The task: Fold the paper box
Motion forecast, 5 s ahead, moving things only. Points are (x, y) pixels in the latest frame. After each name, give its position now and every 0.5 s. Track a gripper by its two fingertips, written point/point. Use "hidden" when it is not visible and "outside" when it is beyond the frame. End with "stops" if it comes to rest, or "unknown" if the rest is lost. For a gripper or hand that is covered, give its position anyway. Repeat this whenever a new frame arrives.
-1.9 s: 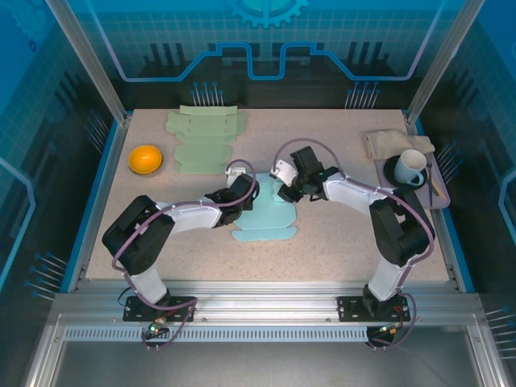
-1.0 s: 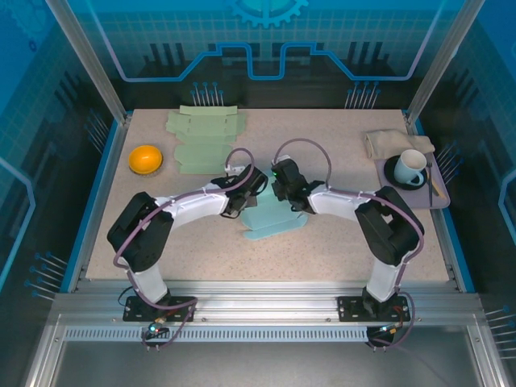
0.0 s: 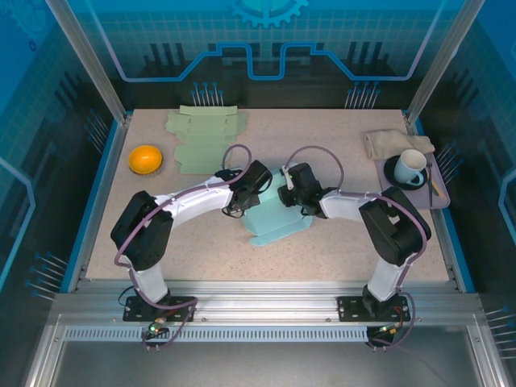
light blue paper box: (272, 206) (276, 202) (272, 205) (266, 215) (266, 216) (268, 216) (271, 217) (273, 218) (271, 217) (269, 214) (268, 210)
robot's left gripper: (240, 202)/(241, 202) (245, 195)/(246, 194) (240, 200)/(242, 200) (241, 199)/(242, 199) (249, 191)/(250, 191) (251, 193)/(253, 194) (249, 195)/(255, 198) (245, 200)/(253, 205) (251, 197)/(258, 201) (249, 189)/(250, 189) (245, 193)/(252, 196)
robot's right gripper: (283, 191)/(289, 188) (291, 181)/(293, 181) (285, 188)/(300, 185) (290, 177)/(305, 173) (287, 187)/(300, 185) (292, 194)/(301, 193) (294, 195)/(303, 193) (294, 194)/(304, 193) (292, 195)/(301, 193) (295, 191)/(303, 190) (295, 191)/(304, 190)

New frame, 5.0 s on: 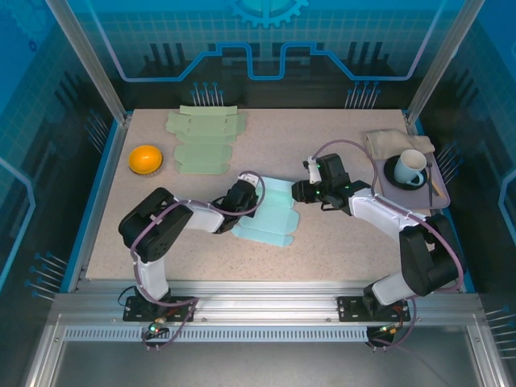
light blue paper box: (268, 210) (268, 210) (268, 210) (268, 210) (268, 210) (265, 207) (244, 193) (219, 161) (208, 196) (235, 208) (251, 215)
robot's left gripper: (245, 194)/(252, 196) (238, 194)/(250, 198) (220, 226)/(234, 226) (224, 234)/(237, 231) (237, 221)/(246, 220) (241, 210)/(241, 210) (219, 192)/(220, 192) (197, 151)/(197, 151) (240, 187)/(240, 187) (272, 190)/(264, 200) (275, 185)/(268, 198)
robot's right gripper: (295, 191)/(304, 190) (296, 191)/(304, 190) (296, 191)/(305, 190) (296, 191)/(305, 190) (296, 191)/(305, 190) (298, 192)/(310, 191) (316, 176)/(330, 174) (331, 194)/(348, 189) (332, 214)/(352, 204) (332, 218)/(353, 209) (335, 213)/(358, 208)

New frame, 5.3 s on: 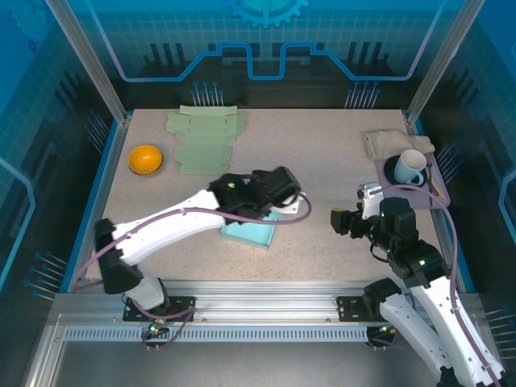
light blue paper box: (251, 215) (251, 215) (251, 215) (251, 217) (253, 222) (257, 227) (257, 230) (257, 231) (258, 231) (259, 232) (266, 220)
robot's left gripper: (266, 179)/(263, 196) (183, 180)/(204, 177) (194, 186)/(205, 171) (213, 185)/(225, 170) (231, 200)/(244, 184) (230, 208)/(242, 192) (226, 212)/(238, 196) (229, 215)/(241, 199) (228, 214)/(240, 198) (232, 216)/(244, 200) (242, 206)/(255, 190)
robot's right gripper: (334, 210)/(357, 205) (313, 210)/(333, 201) (283, 217)/(300, 208) (273, 216)/(286, 210) (268, 211)/(277, 209) (271, 209)/(284, 210) (277, 219)/(293, 217) (269, 218)/(287, 217) (276, 222)/(293, 221) (279, 223)/(286, 224) (287, 215)/(289, 216)

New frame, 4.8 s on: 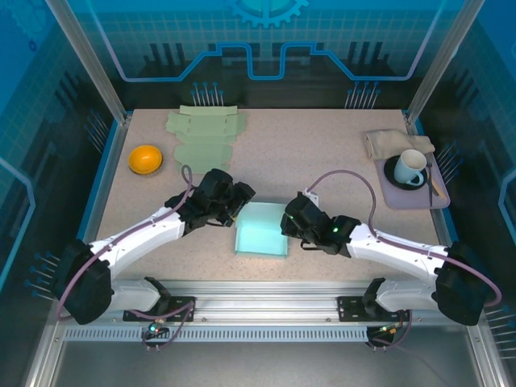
light blue paper box: (263, 230) (271, 205) (273, 210) (277, 210) (273, 212) (272, 212) (270, 212) (269, 214) (272, 214) stops
robot's left gripper: (240, 212)/(252, 196) (245, 191)/(259, 176) (249, 196)/(263, 183) (251, 214)/(266, 202) (247, 218)/(262, 206) (245, 219)/(260, 207) (238, 214)/(262, 201) (230, 211)/(254, 198) (242, 209)/(264, 195) (244, 213)/(269, 204) (249, 219)/(273, 210)
robot's right gripper: (285, 220)/(288, 221) (288, 196)/(292, 197) (291, 200)/(296, 200) (295, 213)/(310, 214) (299, 216)/(319, 216) (285, 210)/(306, 209) (285, 214)/(305, 213) (285, 215)/(305, 213) stops

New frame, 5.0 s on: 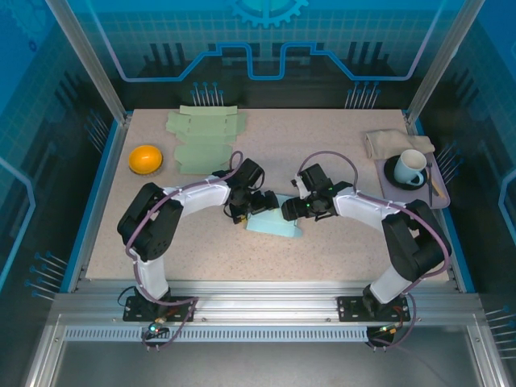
robot's left gripper: (249, 219)/(273, 210) (249, 223)/(273, 211) (242, 225)/(267, 212) (244, 228)/(268, 213) (244, 232)/(267, 215) stops
robot's right gripper: (287, 213)/(305, 209) (287, 213)/(305, 209) (286, 212)/(305, 209) (286, 212)/(304, 210) (286, 212)/(304, 210) (286, 212)/(304, 210) (286, 212)/(304, 210) (286, 212)/(304, 210) (296, 212)/(315, 210) (293, 229)/(306, 229) (289, 230)/(298, 230)

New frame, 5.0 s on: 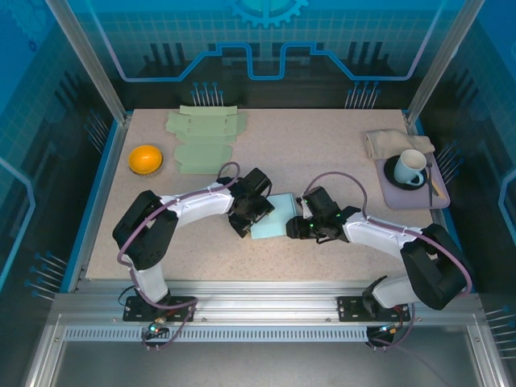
light blue paper box: (272, 215) (272, 215) (272, 215) (271, 214) (270, 214) (270, 214) (270, 214) (264, 208) (264, 214) stops
robot's left gripper: (248, 231)/(266, 215) (248, 231)/(266, 215) (248, 230)/(265, 214) (247, 230)/(265, 214) (246, 229)/(263, 213) (245, 228)/(263, 213) (245, 228)/(263, 213) (243, 225)/(262, 209) (239, 227)/(263, 217) (238, 179)/(259, 175) (253, 188)/(269, 188)
robot's right gripper: (289, 230)/(298, 230) (289, 229)/(299, 229) (289, 229)/(298, 228) (289, 229)/(297, 228) (285, 230)/(296, 226) (298, 224)/(305, 223) (292, 225)/(294, 225) (286, 212)/(288, 212) (288, 204)/(291, 204) (298, 210)/(298, 210) (294, 215)/(294, 215)

